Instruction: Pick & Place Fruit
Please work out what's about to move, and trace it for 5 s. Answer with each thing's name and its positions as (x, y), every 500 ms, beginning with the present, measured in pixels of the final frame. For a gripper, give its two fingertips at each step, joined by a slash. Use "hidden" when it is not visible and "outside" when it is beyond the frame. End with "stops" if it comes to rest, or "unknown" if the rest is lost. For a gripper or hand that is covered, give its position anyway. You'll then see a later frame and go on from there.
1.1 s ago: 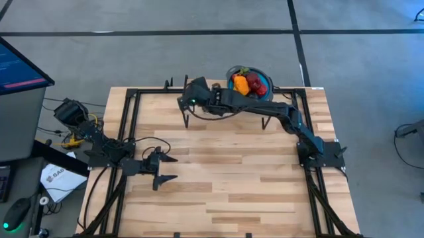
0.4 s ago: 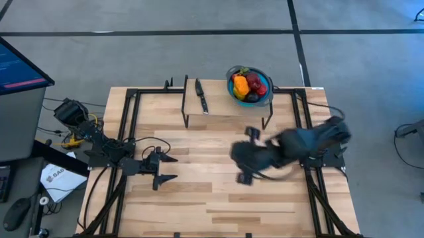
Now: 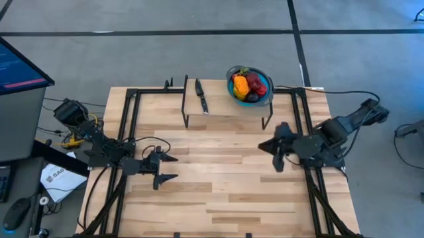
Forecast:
robot's left gripper: (178, 161)/(178, 175) (179, 160)/(179, 174) (179, 158)/(180, 172) (178, 148)/(179, 162) (174, 136)/(173, 150) (169, 130)/(170, 145) (169, 132)/(168, 147) (169, 134)/(169, 148) (169, 133)/(169, 148) stops
robot's right gripper: (258, 149)/(258, 148) (260, 144)/(261, 142) (272, 151)/(271, 149) (272, 154)/(271, 152) stops

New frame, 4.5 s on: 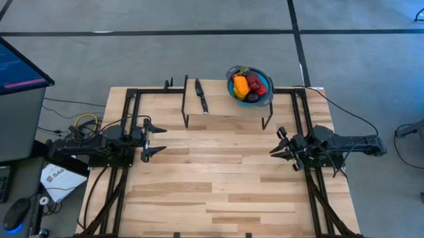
robot's right gripper: (271, 155)/(270, 153) (271, 155)/(270, 153) (271, 155)/(270, 153) (270, 153)/(269, 151) (267, 145)/(266, 143) stops

